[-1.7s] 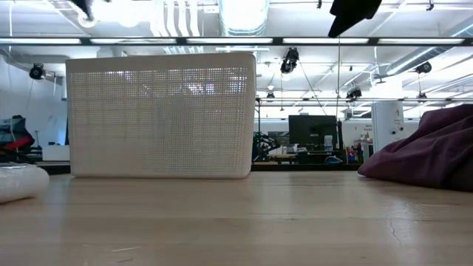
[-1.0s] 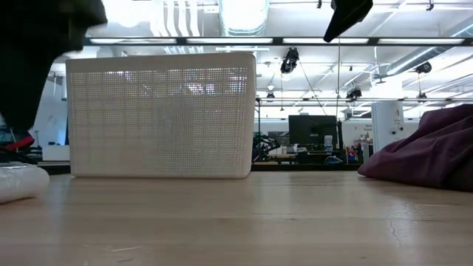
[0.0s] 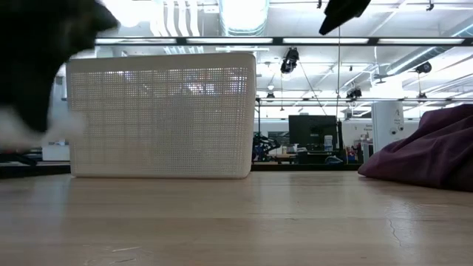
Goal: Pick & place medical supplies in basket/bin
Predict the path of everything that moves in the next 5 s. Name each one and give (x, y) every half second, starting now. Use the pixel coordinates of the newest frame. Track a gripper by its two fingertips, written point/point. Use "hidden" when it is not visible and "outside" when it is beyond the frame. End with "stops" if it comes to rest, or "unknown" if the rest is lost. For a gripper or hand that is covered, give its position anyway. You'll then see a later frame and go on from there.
robot's left gripper: (33, 136)/(38, 135) outside (177, 39)/(187, 38) (152, 8)/outside outside outside outside outside outside outside (81, 37)/(55, 30)
robot's right gripper: (327, 17)/(322, 35) outside/(325, 16) (337, 6)/(337, 24) (344, 12)/(342, 29) (346, 14)/(340, 27) (346, 14)/(338, 26) (335, 24)/(336, 35) (328, 33)/(333, 42) stops

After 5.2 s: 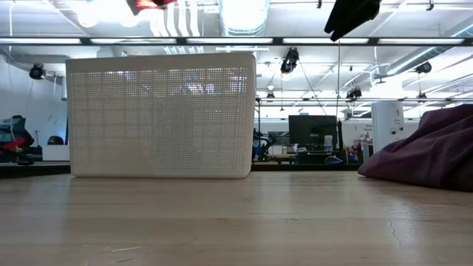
small red packet: (153, 3) (178, 46) hidden hidden hidden hidden hidden hidden hidden hidden hidden
robot's left gripper: (163, 9)/(159, 6) (173, 54)/(177, 53) outside outside outside (110, 2)/outside (121, 36)/(106, 7) (126, 55)/(113, 27) (127, 43)/(114, 14) (128, 49)/(116, 21) (128, 49)/(116, 21)
robot's right gripper: (326, 33)/(332, 41) (328, 24)/(334, 37) (330, 21)/(338, 37) outside outside/(378, 24) outside outside/(381, 27) (392, 42)/(368, 67) (389, 46)/(367, 70) stops

